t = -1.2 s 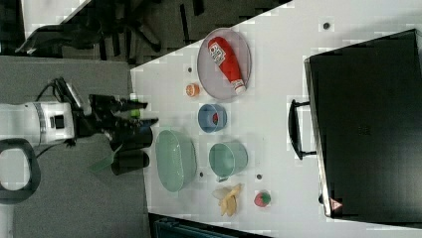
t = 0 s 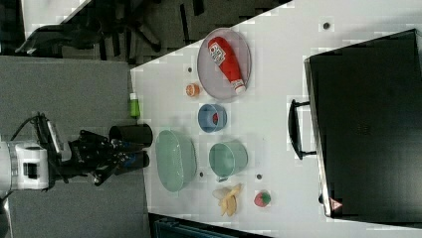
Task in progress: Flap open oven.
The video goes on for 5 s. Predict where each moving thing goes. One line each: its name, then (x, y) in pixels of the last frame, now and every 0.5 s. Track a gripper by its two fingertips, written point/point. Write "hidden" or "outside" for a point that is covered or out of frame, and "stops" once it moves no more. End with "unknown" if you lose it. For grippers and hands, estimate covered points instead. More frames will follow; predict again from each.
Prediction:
oven door with black handle: (311, 130) (311, 130) (311, 130) (311, 130) (311, 130) (311, 130) (310, 129) (308, 128) (303, 128) (300, 127) (299, 126)
black robot gripper: (142, 147)/(136, 157) (167, 153)/(171, 159) (216, 145)/(222, 150) (251, 139)/(255, 143) (277, 136)/(276, 139) (303, 133)/(298, 135) (312, 132)/(306, 133) (308, 132)/(304, 133) (299, 129)/(295, 130) (292, 130)/(288, 130) (287, 133)/(284, 133)

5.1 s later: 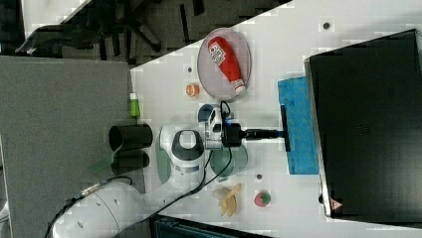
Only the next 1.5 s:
black robot gripper: (286, 134)/(283, 134) (283, 133)/(279, 134) (226, 128)/(226, 131) (176, 123)/(179, 129)

